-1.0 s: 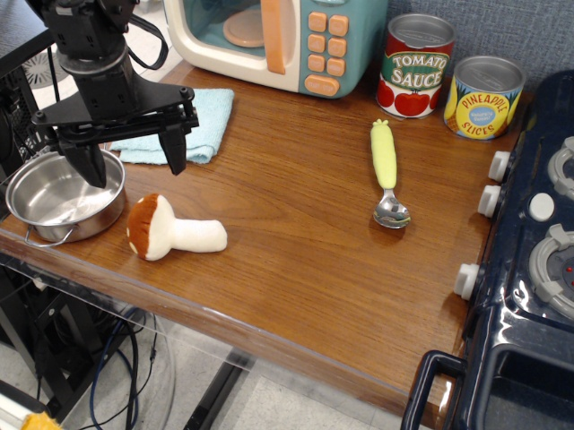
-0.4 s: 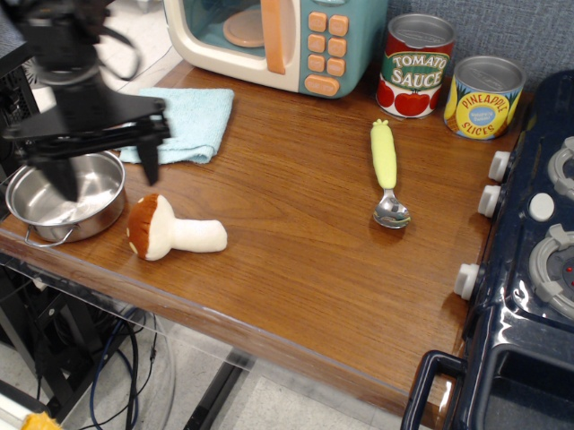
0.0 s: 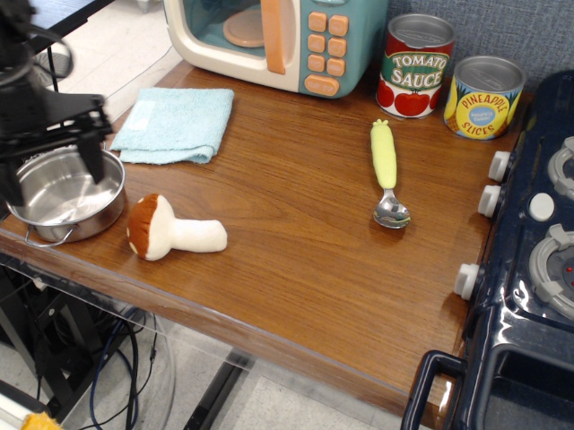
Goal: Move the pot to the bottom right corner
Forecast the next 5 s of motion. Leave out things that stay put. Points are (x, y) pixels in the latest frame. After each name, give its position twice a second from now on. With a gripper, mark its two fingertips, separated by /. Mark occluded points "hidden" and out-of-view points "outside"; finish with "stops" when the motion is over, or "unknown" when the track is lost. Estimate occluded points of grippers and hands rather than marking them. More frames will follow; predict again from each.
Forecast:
silver metal pot: (66, 194) (66, 194) (66, 194) (66, 194) (54, 197) (84, 183) (96, 185) (132, 159) (257, 168) (333, 224) (391, 280)
black robot gripper: (18, 205)/(99, 183) (3, 212)/(66, 189) (0, 212)/(56, 190) (0, 227)/(44, 209) (0, 223)/(12, 219) (23, 211)/(41, 206) (33, 204)/(50, 199) (64, 173)/(80, 168) (178, 179)/(193, 176) (258, 225)/(273, 224) (317, 274)/(332, 276)

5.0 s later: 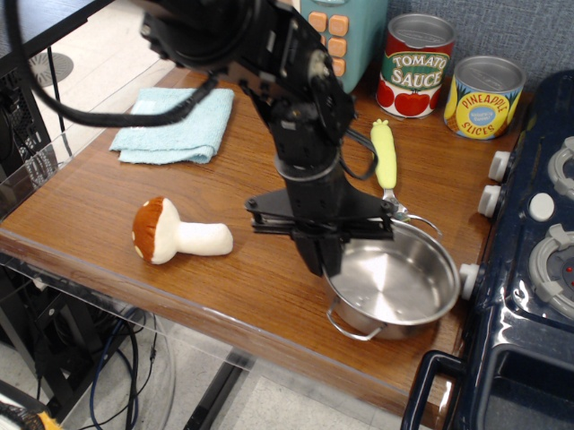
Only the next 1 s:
black robot gripper: (317, 274)/(332, 276) (308, 276)/(335, 278) (278, 260)/(350, 264)

